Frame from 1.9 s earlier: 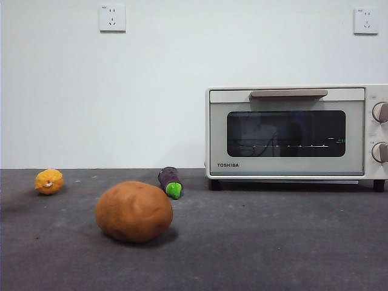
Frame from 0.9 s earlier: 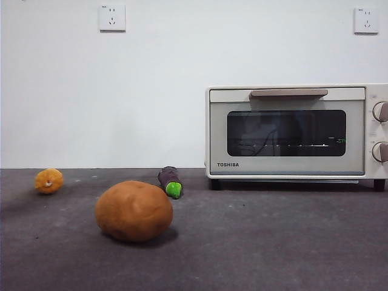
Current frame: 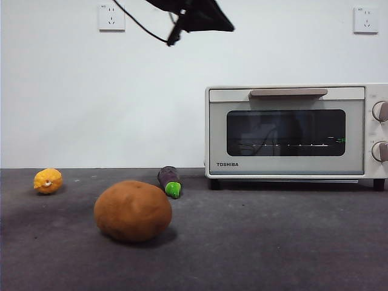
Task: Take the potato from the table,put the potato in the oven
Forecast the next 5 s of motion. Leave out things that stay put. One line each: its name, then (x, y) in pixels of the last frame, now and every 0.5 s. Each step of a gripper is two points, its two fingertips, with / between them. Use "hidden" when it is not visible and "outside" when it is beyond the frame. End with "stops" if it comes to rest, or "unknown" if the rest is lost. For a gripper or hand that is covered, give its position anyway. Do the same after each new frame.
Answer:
oven door with glass window: (287, 132) (287, 132) (287, 132) (287, 132) (287, 132) (287, 132) (290, 132) (294, 138) (298, 148) (301, 163) (303, 181)
black robot gripper: (233, 30)/(234, 28) (245, 65)/(246, 63) (257, 76)/(259, 74) (267, 85)/(270, 83) (272, 90)/(275, 88) (275, 90)/(277, 88) (288, 93)/(291, 91) (304, 111)/(308, 108) (317, 142)/(320, 140) (318, 170)/(321, 168) (319, 168)/(323, 166)

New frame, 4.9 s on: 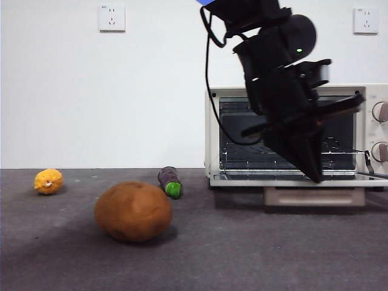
brown potato: (134, 212) (134, 212) (134, 212) (134, 212) (134, 212) (134, 212) (134, 212) (134, 204) (145, 167) (209, 115) (284, 113)
black robot gripper: (318, 182)/(322, 181) (323, 111)/(327, 109) outside outside outside (97, 89)/(159, 112) (95, 188)/(160, 184) (104, 205)/(162, 192) (117, 166)/(170, 154) (188, 116)/(225, 104) (266, 114)/(301, 105)

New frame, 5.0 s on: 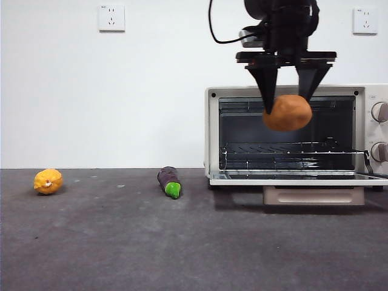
brown potato: (287, 113) (286, 136) (277, 137) (276, 136) (274, 135) (272, 135) (276, 135) stops
black robot gripper: (269, 114)/(303, 105) (268, 136)/(301, 129) (261, 135)/(292, 132) (258, 136)/(292, 132) (254, 139)/(293, 136) (251, 123)/(301, 125) (258, 63)/(311, 72) outside outside (189, 123)/(191, 121) (192, 166)/(193, 165)

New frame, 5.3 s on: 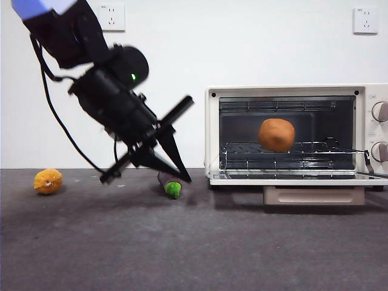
brown potato: (276, 135) (276, 135) (277, 135) (277, 132) (276, 129) (275, 126) (272, 127) (267, 130) stops
oven door with glass window: (303, 181) (303, 181) (303, 180) (303, 174) (302, 163) (299, 153) (294, 143) (288, 133) stops
black robot gripper: (189, 182)/(191, 181) (207, 197)/(209, 195) (218, 201)/(220, 198) (221, 192)/(223, 190) (226, 179)/(227, 177) (227, 163)/(229, 161) (230, 137)/(232, 135) (233, 107)/(235, 105) (236, 85)/(238, 83) outside outside

